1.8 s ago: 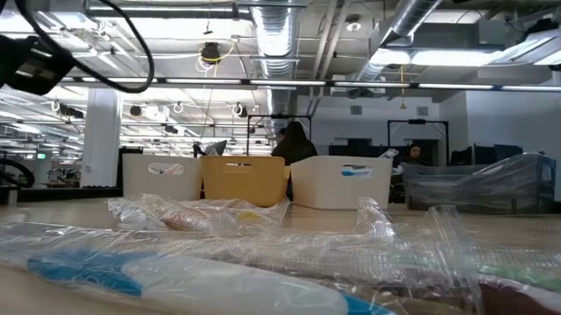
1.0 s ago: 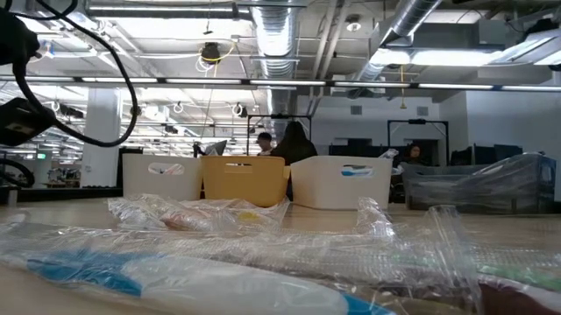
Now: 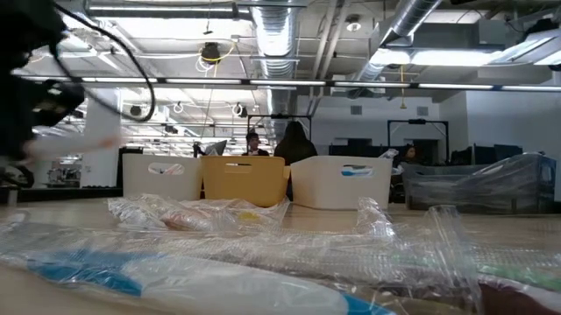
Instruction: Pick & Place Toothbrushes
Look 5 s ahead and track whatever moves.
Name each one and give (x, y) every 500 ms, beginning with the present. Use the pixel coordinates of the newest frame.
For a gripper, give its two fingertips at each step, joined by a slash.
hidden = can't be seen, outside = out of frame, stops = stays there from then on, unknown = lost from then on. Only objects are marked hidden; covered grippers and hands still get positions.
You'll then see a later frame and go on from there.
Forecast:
wrapped orange and white toothbrush: (68, 145) (146, 54) (158, 96) (170, 139) (172, 158) (171, 166) stops
robot's left gripper: (32, 162)/(28, 162) (163, 50)/(164, 49) (168, 94)/(170, 93) (177, 139)/(179, 139) (176, 151)/(179, 151) (166, 159)/(172, 160) (197, 118)/(197, 119) (163, 170)/(154, 174) (167, 177)/(158, 182) (175, 173)/(167, 177) (206, 137)/(190, 131)
robot's right gripper: outside outside/(446, 3) (429, 19)/(437, 24) stops

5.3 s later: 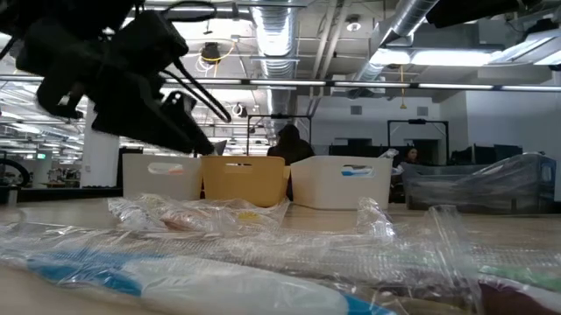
wrapped orange and white toothbrush: (200, 215) (205, 215) (211, 215) (225, 161) (209, 145) (185, 142) (161, 139) (165, 155) (168, 163) stops
wrapped purple and white toothbrush: (140, 215) (136, 215) (132, 215) (116, 215) (111, 215) stops
robot's left gripper: (210, 150)/(191, 150) (205, 201)/(181, 209) (196, 227)/(181, 233) (201, 180)/(199, 180) (184, 97)/(185, 97) (149, 121)/(150, 120) (157, 142)/(159, 142) (161, 156)/(162, 156) (161, 162)/(165, 161) (163, 162)/(167, 161) (166, 154)/(171, 152)
robot's right gripper: (427, 20)/(434, 25) (424, 22)/(432, 27) (424, 22)/(432, 27) (424, 23)/(432, 27) (424, 22)/(432, 27) (424, 22)/(431, 26) (419, 26)/(427, 30) (414, 34)/(424, 37) stops

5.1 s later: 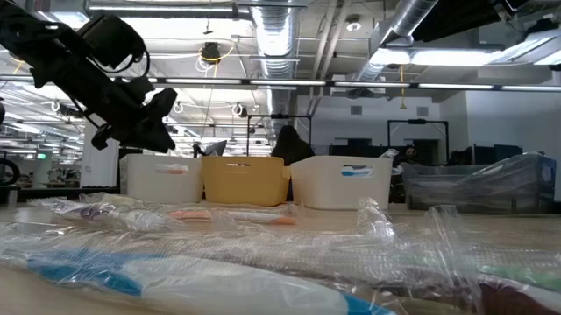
wrapped purple and white toothbrush: (478, 290) (478, 290) (478, 290) (478, 290) (478, 290) (478, 290) (478, 290) (476, 290) (473, 290) (469, 290) (454, 210)
wrapped blue and white toothbrush: (206, 284) (206, 284) (206, 284) (206, 284) (206, 284) (206, 284) (206, 284) (204, 285) (198, 287) (193, 289) (74, 302)
robot's left gripper: (167, 150)/(173, 148) (179, 133)/(186, 126) (182, 97)/(181, 84) (174, 115)/(172, 103) (176, 118)/(174, 106) (177, 116)/(175, 104) (176, 117)/(173, 106) (177, 116)/(174, 105) (163, 109)/(158, 94) (138, 90)/(130, 71) (135, 89)/(126, 69)
robot's right gripper: (413, 38)/(421, 39) (412, 40)/(418, 40) (426, 33)/(402, 36) outside outside outside outside outside/(376, 100) (543, 306)/(452, 281) outside (512, 243)/(510, 242)

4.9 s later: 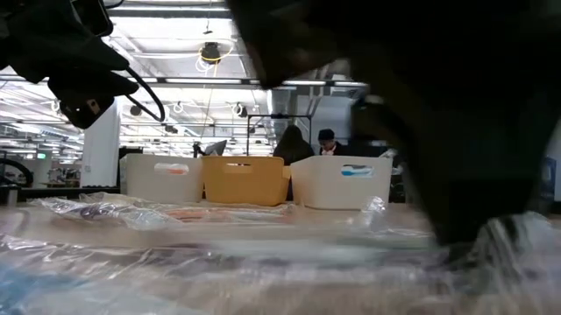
wrapped purple and white toothbrush: (443, 261) (500, 5) (430, 9) (426, 77) (446, 118) (467, 158) stops
robot's left gripper: (135, 89)/(126, 69) (128, 85)/(117, 65) (69, 66)/(45, 36) (54, 54)/(33, 21) (77, 59)/(63, 30) (77, 64)/(62, 35) (76, 73)/(61, 46) (67, 86)/(38, 70) (101, 142)/(72, 144) (125, 171)/(94, 174) (144, 184)/(88, 198)
robot's right gripper: (482, 297)/(480, 296) (428, 10)/(428, 11) (409, 16)/(409, 16) (450, 92)/(450, 92) (473, 150)/(473, 150) (473, 169)/(483, 166) (473, 147)/(488, 143) (433, 84)/(445, 92) (439, 4)/(433, 43) (455, 7)/(436, 59) outside/(444, 12)

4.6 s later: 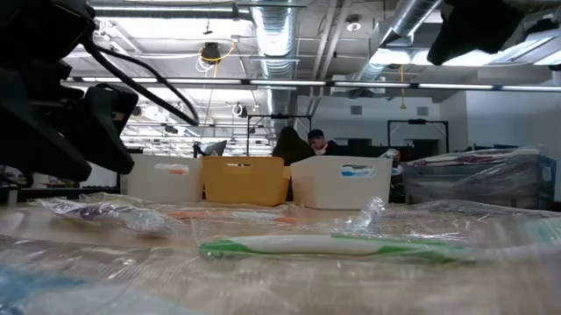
wrapped purple and white toothbrush: (110, 215) (108, 217) (107, 219) (77, 54) (77, 2) hidden hidden hidden (301, 22) (356, 57) (426, 101)
robot's left gripper: (130, 169)/(94, 175) (136, 205)/(75, 226) (123, 225)/(100, 234) (167, 18)/(165, 17) outside outside outside outside outside outside outside
robot's right gripper: (453, 4)/(434, 60) outside outside outside outside outside outside outside outside (434, 56)/(435, 57) (467, 109)/(468, 109)

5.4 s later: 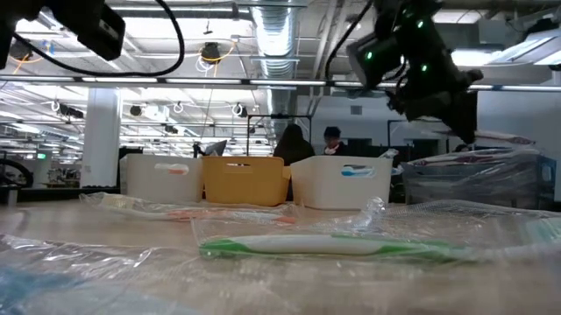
wrapped purple and white toothbrush: (467, 158) (467, 160) (467, 162) (474, 164) (481, 166) (482, 164) (482, 163) (482, 163) (490, 162) (494, 165) (493, 171)
wrapped purple and white toothbrush: (482, 136) (493, 146) (496, 151) (498, 155) (499, 160) (489, 159) (484, 157) (484, 157) (489, 151) (495, 155) (494, 164)
grey plastic-lined basket: (479, 186) (479, 186) (479, 186) (486, 186) (493, 185) stops
robot's right gripper: (471, 143)/(472, 142) (492, 154)/(493, 153) (493, 159)/(494, 158) (489, 163)/(490, 163) (517, 174)/(518, 173) (496, 171)/(500, 165) (474, 152)/(476, 147) (467, 167)/(470, 161) (469, 164)/(469, 163) (487, 158)/(487, 157) (487, 172)/(485, 166)

